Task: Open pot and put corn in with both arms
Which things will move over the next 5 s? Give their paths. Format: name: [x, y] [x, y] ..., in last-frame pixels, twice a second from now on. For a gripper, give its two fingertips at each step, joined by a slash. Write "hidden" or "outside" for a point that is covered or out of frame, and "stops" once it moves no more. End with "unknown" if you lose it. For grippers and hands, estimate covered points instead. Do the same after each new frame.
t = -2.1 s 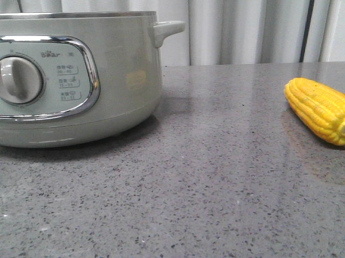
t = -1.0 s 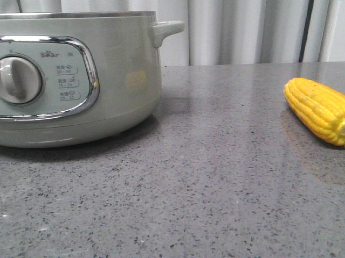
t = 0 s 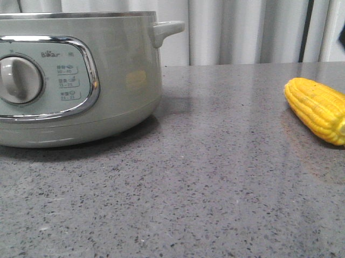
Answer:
yellow corn cob: [320, 111] [322, 109] [174, 32] [103, 8] hidden hidden hidden hidden hidden hidden hidden
right gripper: outside [297, 114]/[340, 105] outside [71, 18]/[112, 17] outside outside outside outside outside outside outside

